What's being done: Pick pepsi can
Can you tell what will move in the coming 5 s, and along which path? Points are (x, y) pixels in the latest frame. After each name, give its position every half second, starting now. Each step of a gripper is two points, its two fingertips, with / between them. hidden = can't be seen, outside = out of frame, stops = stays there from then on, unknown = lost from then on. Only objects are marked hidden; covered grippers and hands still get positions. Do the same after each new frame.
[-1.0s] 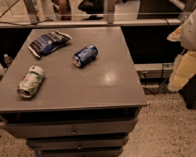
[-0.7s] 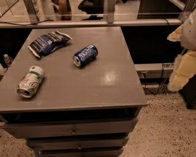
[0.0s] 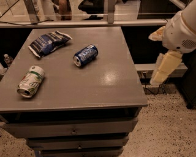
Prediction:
blue pepsi can: (85, 55) (85, 55) (85, 55) (85, 55) (85, 55) (85, 55) (85, 55) (83, 54) (81, 53) (77, 53) (76, 51)
robot gripper with yellow fingers: (149, 37)/(154, 83) (123, 36)/(131, 76) (110, 35)/(121, 72) (109, 33)/(120, 69) (102, 29)/(112, 63) (95, 27)/(105, 59) (89, 28)/(99, 59) (87, 35)/(94, 57) (84, 41)/(89, 56) (86, 43)/(88, 52) (88, 44)/(90, 51)

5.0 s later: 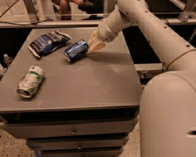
blue pepsi can: (76, 51) (79, 51) (80, 51) (81, 51) (82, 52) (82, 52) (81, 52) (81, 52) (81, 52) (83, 47) (83, 44)
robot gripper with yellow fingers: (88, 44)/(90, 51) (91, 46)/(92, 52) (92, 45)/(95, 55) (93, 43)/(98, 60) (93, 41)/(101, 65) (92, 34)/(100, 63) (89, 30)/(92, 60) (84, 35)/(85, 61) (80, 42)/(81, 59) (81, 38)/(82, 55) (83, 35)/(83, 52)

